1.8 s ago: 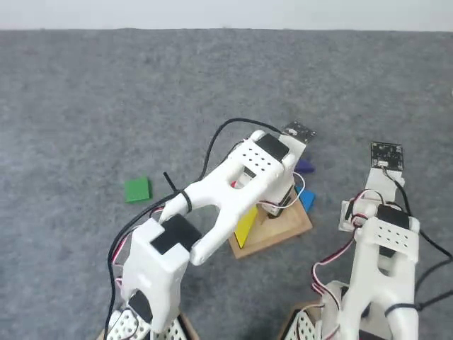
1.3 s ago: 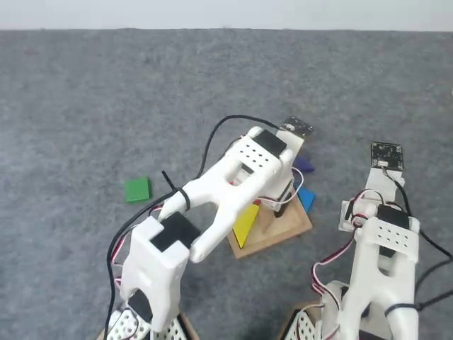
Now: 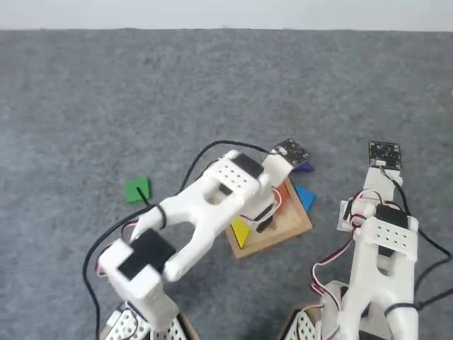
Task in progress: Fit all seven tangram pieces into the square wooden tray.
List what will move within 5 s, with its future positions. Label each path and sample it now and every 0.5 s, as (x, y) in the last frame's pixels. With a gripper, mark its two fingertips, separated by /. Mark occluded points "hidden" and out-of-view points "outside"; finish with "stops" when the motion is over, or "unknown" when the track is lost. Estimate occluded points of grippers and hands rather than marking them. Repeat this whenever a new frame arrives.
green square piece: (137, 189) (137, 189) (137, 189) (137, 189) (137, 189) (137, 189) (137, 189) (137, 189) (154, 191) (167, 193) (165, 194)
small brown triangle: (268, 220) (269, 195) stops
left gripper: (253, 225)/(260, 231) (259, 202)/(266, 207) (202, 196)/(216, 200) (144, 190)/(166, 194) (119, 207)/(142, 205) (121, 200)/(150, 199) (124, 193)/(158, 193) (124, 189)/(153, 191) (141, 183)/(164, 186) (154, 188)/(179, 194) (154, 193)/(183, 203)

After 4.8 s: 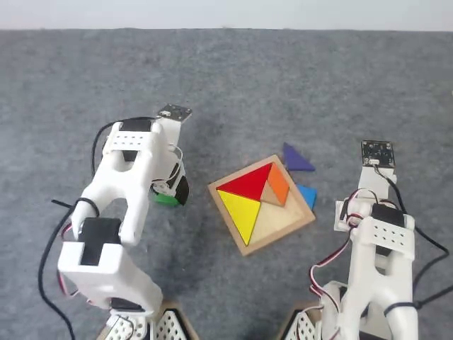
green square piece: (167, 194) (163, 194) (168, 194) (193, 191) (273, 203) (265, 207) (256, 205) (253, 204) (259, 209) (269, 216) (268, 216)
left gripper: (154, 195)/(183, 204) (154, 191)/(182, 201) (160, 187)/(181, 197) (186, 185)/(206, 196) (263, 199)/(283, 213) (261, 194)/(281, 208) (252, 188)/(270, 199) (241, 185)/(254, 193) (235, 196)/(243, 200) (248, 205)/(256, 210) (254, 208)/(262, 213)
right gripper: (351, 224)/(360, 225) (351, 224)/(360, 225) (351, 224)/(359, 226) (353, 227)/(362, 228) (368, 231)/(377, 233) (373, 234)/(382, 237) (372, 234)/(381, 237) (371, 233)/(380, 235) stops

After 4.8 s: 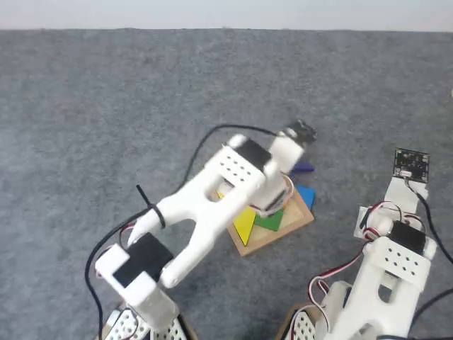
small blue triangle: (306, 195) (306, 195) (306, 195) (306, 195) (306, 195) (306, 199) (314, 203) (314, 202) (272, 205) (254, 212) (253, 221)
left gripper: (257, 212)/(265, 217) (250, 202)/(258, 207) (238, 187)/(246, 192) (178, 178)/(186, 181) (169, 179)/(176, 181) (170, 180)/(178, 182) (170, 180)/(178, 182) (170, 180)/(178, 182) (150, 176)/(158, 176) (130, 172)/(138, 171) (110, 168)/(118, 166)
right gripper: (369, 231)/(378, 233) (369, 231)/(378, 233) (369, 231)/(378, 233) (341, 199)/(351, 198) (309, 184)/(325, 179) (299, 201)/(321, 193) (306, 203)/(327, 195) (307, 203)/(323, 196) (274, 211)/(279, 198) (260, 219)/(260, 203) (260, 228)/(258, 212)

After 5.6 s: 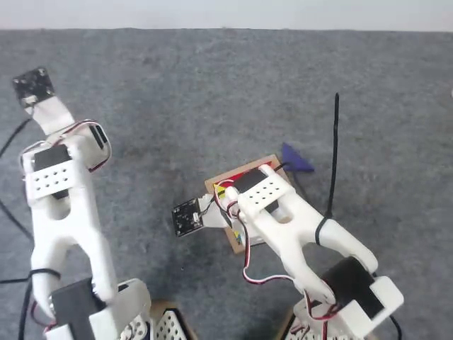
purple triangle: (294, 161) (294, 161) (294, 161) hidden hidden hidden (303, 171) (326, 198) (331, 203) (334, 205) (331, 200)
right gripper: (260, 238)/(255, 222) (258, 221)/(258, 205) (270, 221)/(279, 211) (282, 197)/(294, 188) (294, 173)/(309, 164) (291, 167)/(309, 162) (294, 167)/(313, 165) (314, 191)/(333, 188) (319, 199)/(338, 195) (322, 205)/(342, 200) (318, 201)/(338, 202)

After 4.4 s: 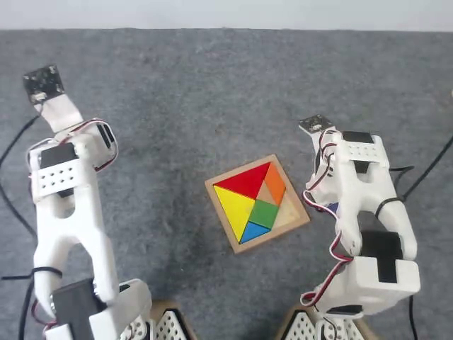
purple triangle: (335, 206) (332, 201) (340, 186) (348, 171) (348, 164) (343, 164) hidden (353, 159) (354, 161) (353, 159) (348, 161)
right gripper: (323, 205)/(343, 200) (319, 201)/(339, 202) (327, 186)/(347, 191) (340, 163)/(359, 172) (342, 156)/(361, 166) (333, 169)/(354, 175) (348, 174)/(370, 180) (348, 147)/(363, 164) (345, 158)/(361, 172) (346, 153)/(360, 169) (348, 150)/(358, 166)

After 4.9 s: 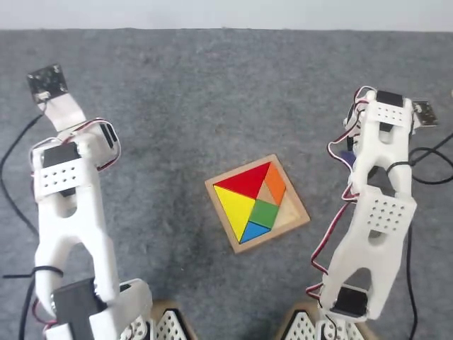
purple triangle: (350, 159) (338, 171) (325, 182) (318, 188) (320, 190) (323, 192) (326, 182) (335, 169) (334, 168) stops
right gripper: (350, 149)/(360, 166) (338, 151)/(351, 162) (326, 152)/(341, 157) (310, 184)/(331, 188) (311, 189)/(332, 193) (311, 194)/(333, 197) (319, 192)/(335, 199) (351, 160)/(369, 166) (319, 164)/(340, 171) (324, 162)/(342, 170) (327, 160)/(343, 170)

